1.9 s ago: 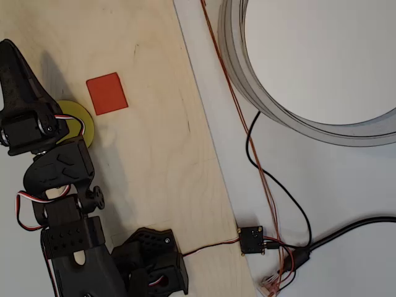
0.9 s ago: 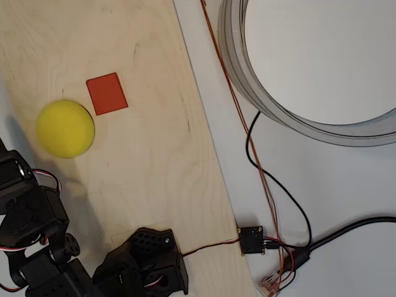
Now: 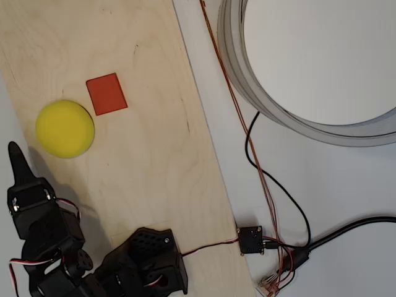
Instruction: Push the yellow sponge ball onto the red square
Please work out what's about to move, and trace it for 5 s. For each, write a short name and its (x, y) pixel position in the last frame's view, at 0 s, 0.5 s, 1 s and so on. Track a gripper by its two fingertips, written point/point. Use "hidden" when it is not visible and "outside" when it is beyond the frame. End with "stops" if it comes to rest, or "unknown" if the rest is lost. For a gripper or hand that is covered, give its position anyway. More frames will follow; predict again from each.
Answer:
yellow sponge ball: (65, 129) (65, 129) (65, 128) (67, 126) (72, 122) (77, 117) (86, 106) (93, 98) (98, 93) (101, 90) (104, 87)
gripper: (18, 160)/(14, 144) (36, 150)/(31, 131) (31, 144)/(25, 124) (38, 140)/(32, 121) (48, 138)/(41, 120) (55, 130)/(49, 113) (68, 118)/(61, 102) (74, 113)/(67, 96) (80, 107)/(74, 91) (92, 103)/(86, 87) (82, 105)/(77, 89)

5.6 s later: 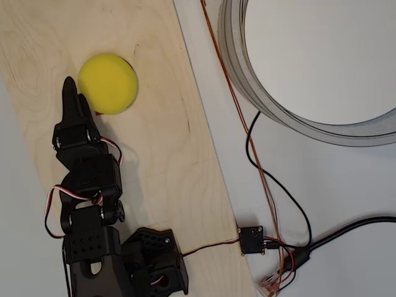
yellow sponge ball: (108, 84) (108, 84) (108, 84) (108, 84) (107, 86) (106, 90) (105, 93) stops
gripper: (81, 91)/(74, 78) (86, 51)/(76, 40) (92, 22)/(86, 8) (96, 15)/(94, 0) (102, 23)/(104, 9) (104, 34)/(106, 21) (103, 40)/(106, 26) (98, 30)/(98, 16) (14, 19)/(2, 12) outside outside

